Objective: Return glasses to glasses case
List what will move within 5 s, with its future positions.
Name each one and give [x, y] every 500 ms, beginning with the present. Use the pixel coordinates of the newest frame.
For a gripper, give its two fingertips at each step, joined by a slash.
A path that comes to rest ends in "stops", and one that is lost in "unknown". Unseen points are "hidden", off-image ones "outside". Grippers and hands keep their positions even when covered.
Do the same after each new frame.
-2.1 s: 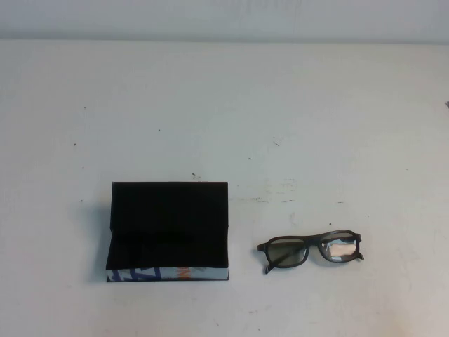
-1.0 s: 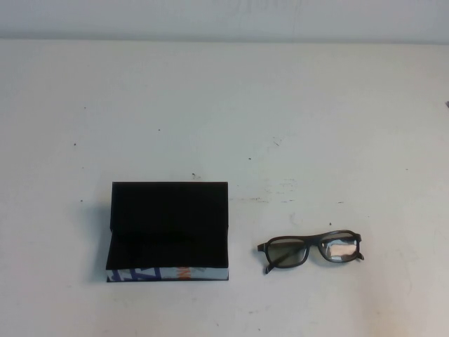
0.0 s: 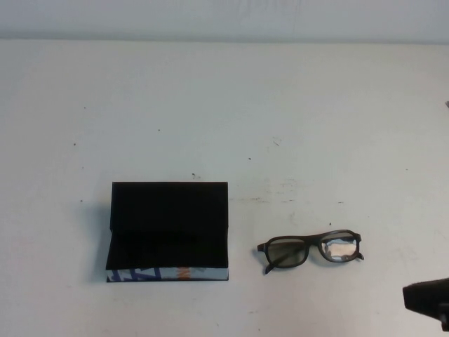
dark-framed glasses: [311, 250] [311, 250] [311, 250] [311, 250] [311, 250] [311, 250] [263, 247] [216, 245] [177, 245] [171, 253] [172, 256]
robot's right gripper: [413, 297]/[413, 297] [348, 271]/[349, 268] [321, 250]/[318, 230] [323, 254]/[317, 229] [318, 257]/[313, 233] [316, 261]/[311, 238] [320, 262]/[317, 254] [262, 240]/[261, 234] [171, 244]/[171, 239] [171, 256]/[170, 252] [173, 260]/[172, 255]

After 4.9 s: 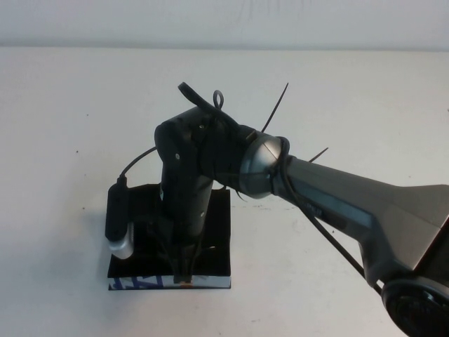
robot's left gripper: outside outside outside outside outside outside outside [65, 275]/[65, 275] [140, 277]/[140, 277] [156, 281]/[156, 281] [156, 287]/[156, 287]
robot's right gripper: [172, 260]/[172, 255] [171, 262]/[170, 246] [170, 245]/[170, 229] [173, 214]/[175, 199] [187, 196]/[189, 188] [189, 191]/[189, 191] [188, 190]/[188, 189] [188, 190]/[188, 189] [199, 170]/[199, 170] [185, 167]/[185, 167] [180, 179]/[180, 179]

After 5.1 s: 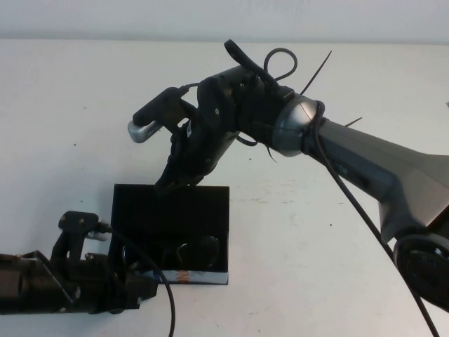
dark-framed glasses: [171, 253] [173, 259] [176, 263] [177, 260] hidden hidden hidden hidden hidden hidden hidden
black glasses case: [170, 234] [172, 241] [173, 248] [170, 252] stops
robot's left gripper: [156, 287]/[156, 287] [156, 287]/[156, 287] [157, 282]/[157, 282] [158, 281]/[158, 281] [158, 278]/[158, 278] [154, 271]/[154, 271] [111, 201]/[111, 201] outside outside stops
robot's right gripper: [181, 181]/[181, 181] [184, 186]/[184, 186] [171, 200]/[171, 200] [155, 213]/[155, 213] [178, 256]/[178, 256] [186, 248]/[186, 248] [187, 187]/[187, 187] [333, 213]/[333, 213] outside outside outside

